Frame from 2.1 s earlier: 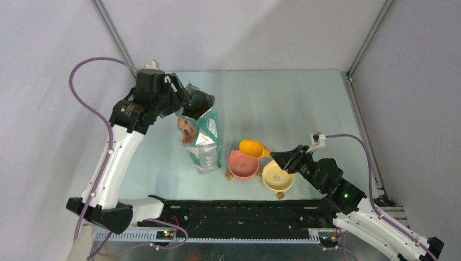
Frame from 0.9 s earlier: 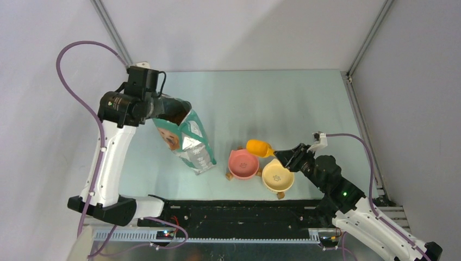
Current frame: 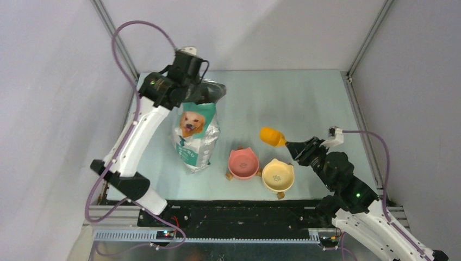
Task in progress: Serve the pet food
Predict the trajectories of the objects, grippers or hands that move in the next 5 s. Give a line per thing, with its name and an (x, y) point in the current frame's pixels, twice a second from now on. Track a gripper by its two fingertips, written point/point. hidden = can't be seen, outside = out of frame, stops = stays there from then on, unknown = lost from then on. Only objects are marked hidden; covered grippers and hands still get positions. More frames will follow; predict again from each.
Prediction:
teal and silver pet food bag: (198, 127) (213, 128) (215, 128) (216, 128) (220, 131) (219, 131) (218, 131) (214, 133) (211, 133) (208, 133) (206, 133)
orange plastic scoop: (276, 138) (307, 125) (298, 111) (251, 115) (249, 115) hidden hidden hidden hidden hidden (233, 121)
robot's left gripper: (195, 94)/(195, 94) (222, 93)/(222, 93) (227, 94)/(227, 94) (230, 95)/(230, 95) (235, 98)/(235, 98) (235, 99)/(235, 99) (235, 99)/(235, 99) (231, 102)/(231, 102) (227, 101)/(227, 101) (217, 98)/(217, 98) (217, 99)/(217, 99)
robot's right gripper: (288, 142)/(291, 143) (317, 131)/(322, 132) (312, 116)/(317, 116) (263, 113)/(268, 113) (255, 116)/(261, 116) (248, 117)/(254, 117) (243, 122)/(247, 122) (232, 125)/(236, 126) (230, 124)/(233, 126) (239, 127)/(241, 128) (242, 125)/(244, 128)

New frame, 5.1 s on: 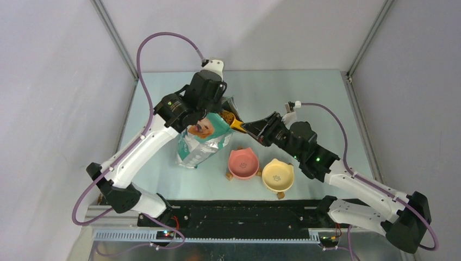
orange plastic scoop: (233, 121) (237, 119) (238, 119) (242, 118) (243, 118) (243, 120) (246, 120) (250, 120) (255, 125) (261, 130) (266, 136)
robot's right gripper: (243, 124)/(245, 127) (251, 122)/(253, 124) (254, 122)/(256, 124) (259, 121)/(260, 124) (265, 123)/(265, 126) (264, 126)/(265, 128) (269, 127)/(269, 129) (272, 127)/(272, 128) (278, 131)/(278, 133) (284, 137)/(284, 139) (288, 143)/(288, 145)

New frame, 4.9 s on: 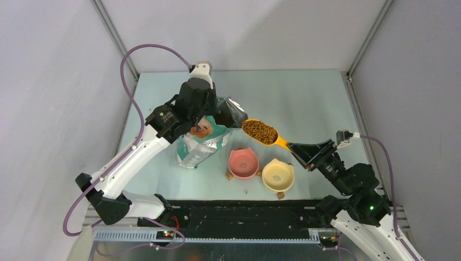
orange plastic scoop: (266, 135) (266, 142) (265, 149) (264, 156) (260, 163) (259, 166) (258, 167) (258, 167) (260, 166) stops
robot's left gripper: (216, 100)/(216, 100) (215, 98)/(215, 98) (213, 96)/(213, 96) (213, 96)/(213, 96) (213, 99)/(213, 99) (214, 101)/(214, 101) (213, 102)/(213, 102) (209, 102)/(209, 102) (208, 103)/(208, 103) (205, 106)/(205, 106) (203, 109)/(203, 109)
robot's right gripper: (287, 143)/(287, 144) (287, 148)/(287, 149) (290, 154)/(290, 156) (282, 161)/(283, 163) (275, 167)/(277, 169) (275, 167)/(277, 169) (274, 167)/(276, 170) (272, 167)/(275, 168) (272, 165)/(275, 167) (274, 165)/(278, 167) (277, 166)/(280, 167)

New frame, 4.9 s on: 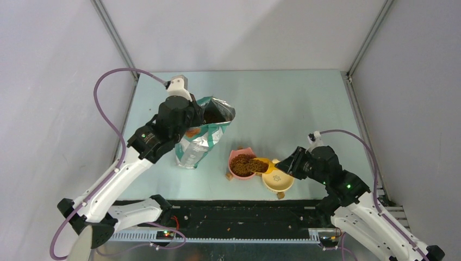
orange plastic scoop: (262, 166) (262, 166) (257, 164) (256, 161) (259, 160) (264, 157) (279, 145) (277, 126) (252, 110) (229, 112) (223, 114)
robot's right gripper: (276, 165)/(280, 167) (276, 166)/(280, 167) (267, 162)/(270, 163) (271, 156)/(275, 156) (271, 161)/(276, 161) (272, 156)/(277, 155) (288, 146)/(293, 147) (292, 129)/(296, 131) (272, 112)/(274, 112) (236, 111)/(242, 110) (220, 117)/(225, 116)

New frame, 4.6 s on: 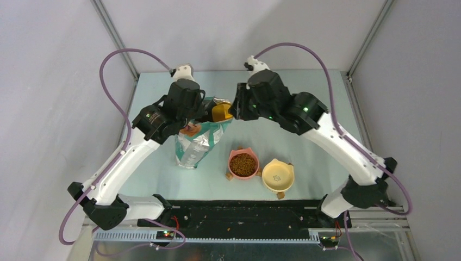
orange plastic scoop: (224, 112) (223, 114) (222, 116) (223, 118) (226, 117) (231, 115) (237, 115) (240, 115) (240, 117) (243, 119) (249, 118)
robot's right gripper: (232, 109)/(238, 109) (219, 120)/(225, 119) (219, 121)/(223, 122) (230, 119)/(233, 121) (242, 122)/(244, 124) (252, 116)/(254, 118) (255, 116)/(256, 119) (266, 116)/(266, 119) (263, 120)/(263, 123) (266, 123)/(265, 125) (273, 123)/(272, 125)

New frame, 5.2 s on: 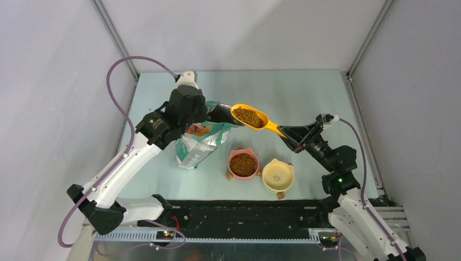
orange plastic scoop: (254, 119) (270, 122) (269, 129) (271, 148) (273, 157) (276, 162) (280, 167) (287, 172) (292, 175) (297, 179) (300, 184)
robot's right gripper: (279, 126)/(277, 128) (294, 133)/(292, 135) (289, 137)/(288, 140) (289, 153)/(289, 156) (291, 166)/(292, 169) (294, 168)/(295, 171) (296, 170)/(298, 173) (305, 176)/(307, 179) (313, 179)/(316, 182) (312, 182)/(315, 185) (315, 186)/(318, 189)

